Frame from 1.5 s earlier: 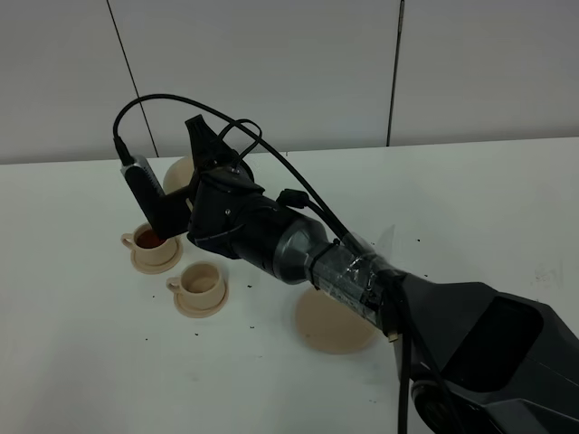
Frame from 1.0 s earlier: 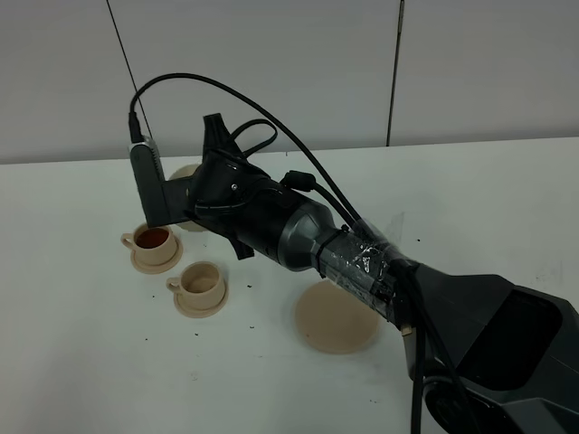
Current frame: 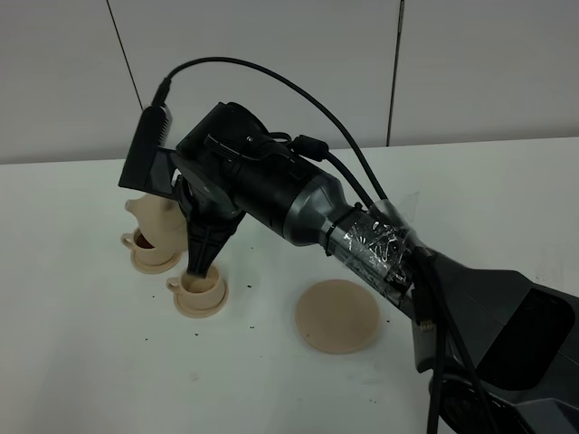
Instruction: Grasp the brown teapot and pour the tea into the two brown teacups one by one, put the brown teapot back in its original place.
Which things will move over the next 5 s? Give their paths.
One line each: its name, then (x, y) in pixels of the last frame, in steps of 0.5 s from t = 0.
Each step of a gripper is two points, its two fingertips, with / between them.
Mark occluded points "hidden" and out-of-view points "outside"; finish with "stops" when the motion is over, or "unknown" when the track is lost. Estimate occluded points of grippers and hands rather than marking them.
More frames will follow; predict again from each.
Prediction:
brown teapot: (167, 222) (191, 222) (215, 223) (222, 229) (228, 233) (234, 238) (250, 244) (272, 252) (294, 259) (290, 259) (270, 260)
black robot gripper: (203, 233)/(206, 225) (226, 234)/(231, 226) (250, 236)/(255, 228) (256, 242)/(260, 234) (262, 247)/(266, 238) (267, 251)/(272, 243) (284, 257)/(289, 248) (307, 264)/(312, 255) (330, 271)/(335, 262) (328, 266)/(331, 257) (308, 263)/(309, 253)

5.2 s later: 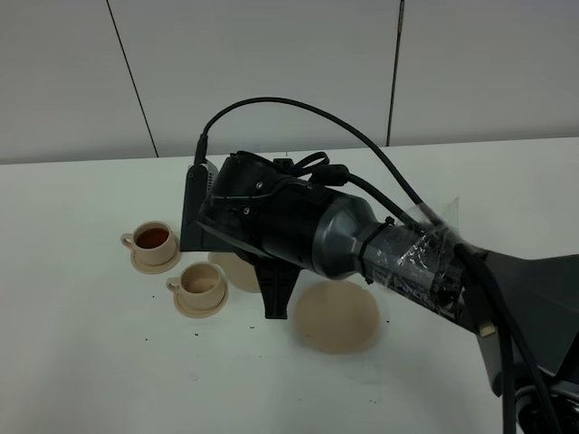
brown teapot: (254, 259) (244, 263) (243, 256) (242, 253) (241, 256) (238, 253) (236, 253) (235, 250) (232, 250) stops
black robot gripper: (292, 258)/(293, 249) (283, 258)/(283, 249) (280, 249)/(280, 240) (279, 246)/(278, 237) (276, 247)/(274, 238) (272, 244)/(270, 235) (269, 244)/(267, 235) (269, 239)/(266, 230) (267, 238)/(264, 229) (263, 240)/(259, 231) (262, 238)/(258, 230)

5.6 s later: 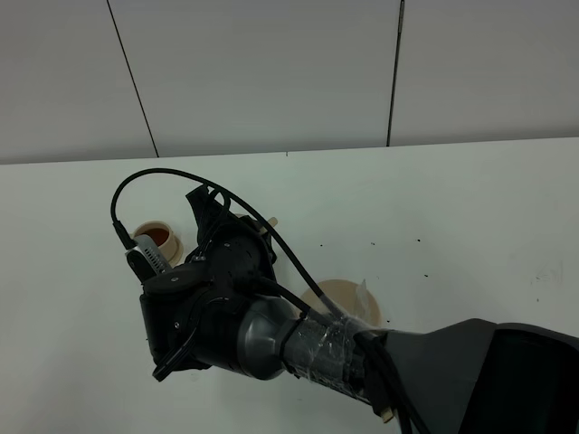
black robot gripper: (261, 236)/(257, 228) (260, 231)/(256, 223) (260, 228)/(255, 220) (260, 227)/(255, 219) stops

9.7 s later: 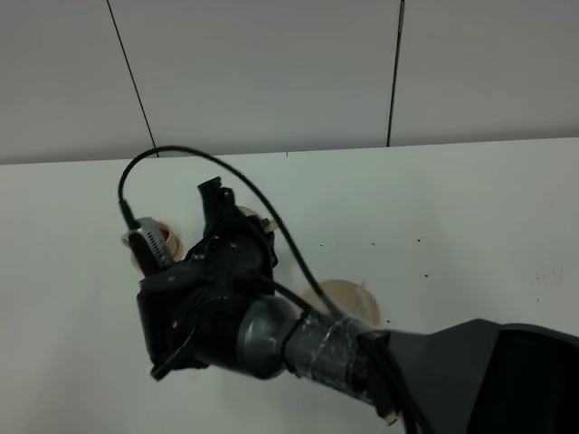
brown teapot: (232, 241) (276, 207) (322, 220) (345, 277) (338, 292) (330, 296) (323, 300) (326, 302) (332, 309) stops
black robot gripper: (265, 235)/(261, 226) (303, 223)/(306, 216) (345, 247)/(353, 241) (368, 301)/(376, 296) (359, 317)/(367, 311) (354, 323)/(362, 317) (349, 329)/(357, 323) (351, 332)/(359, 327) (354, 339)/(362, 334) stops

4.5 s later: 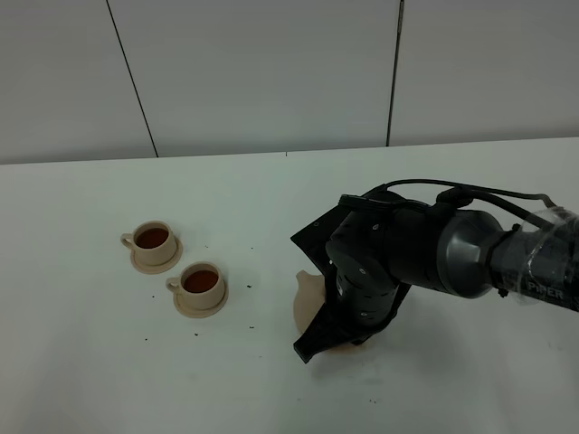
black robot gripper: (354, 340)/(362, 335) (352, 341)/(363, 335) (351, 342)/(364, 336) (353, 352)/(381, 340) (386, 326)/(424, 311) (477, 287)/(517, 277) outside outside outside outside outside

